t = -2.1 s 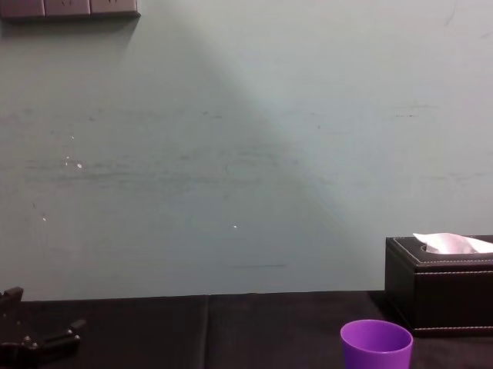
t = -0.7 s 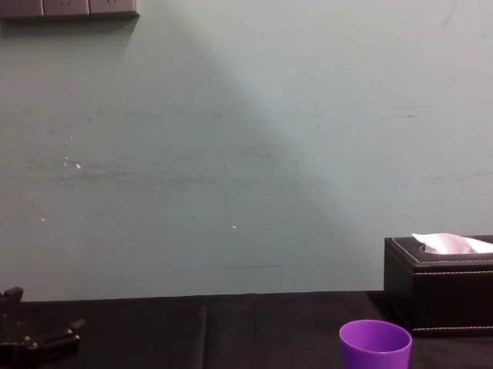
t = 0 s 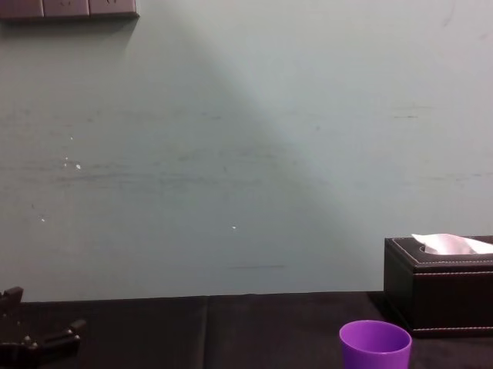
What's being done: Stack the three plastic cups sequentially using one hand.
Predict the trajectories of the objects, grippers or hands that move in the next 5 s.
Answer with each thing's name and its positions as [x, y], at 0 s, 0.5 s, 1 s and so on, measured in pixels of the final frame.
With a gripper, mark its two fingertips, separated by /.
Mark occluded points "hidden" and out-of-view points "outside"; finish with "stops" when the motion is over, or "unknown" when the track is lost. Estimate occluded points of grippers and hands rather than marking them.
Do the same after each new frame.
lime green plastic cup: hidden [452, 274] [396, 274] [378, 299] [375, 322] [375, 343] [376, 356] stops
right gripper: outside [437, 257]/[458, 237] [375, 258]/[401, 240] [357, 284]/[383, 263] [353, 306]/[381, 282] [351, 307]/[387, 280] [352, 306]/[392, 277] [387, 323]/[421, 289] [434, 356]/[461, 311] outside outside

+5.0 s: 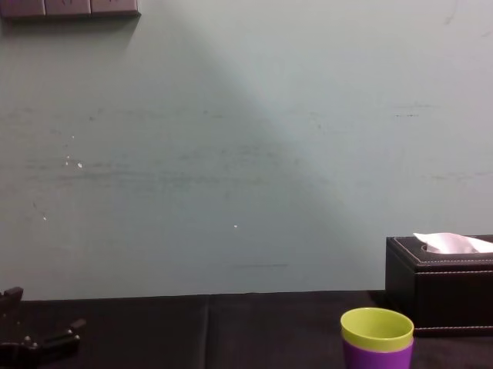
blue plastic cup: hidden hidden hidden hidden [404, 367] [411, 330] [407, 281] [391, 276] [379, 285] [379, 292] [376, 344]
right gripper: outside outside outside outside [387, 367]/[416, 367] [395, 325]/[422, 306] [391, 271]/[416, 244] [376, 266]/[399, 242] [364, 275]/[387, 250] [362, 283]/[387, 257] [360, 289]/[391, 258]

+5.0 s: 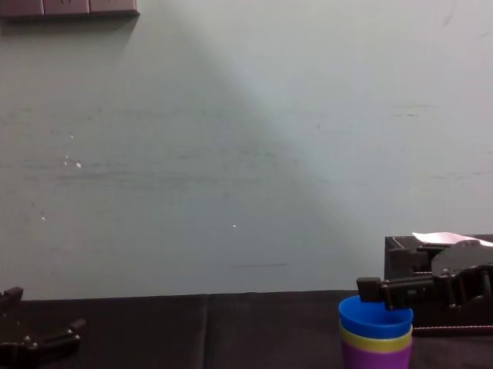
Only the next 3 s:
right gripper: [360, 289]/[391, 258] [360, 289]/[393, 258] [365, 278]/[399, 248] outside outside outside outside

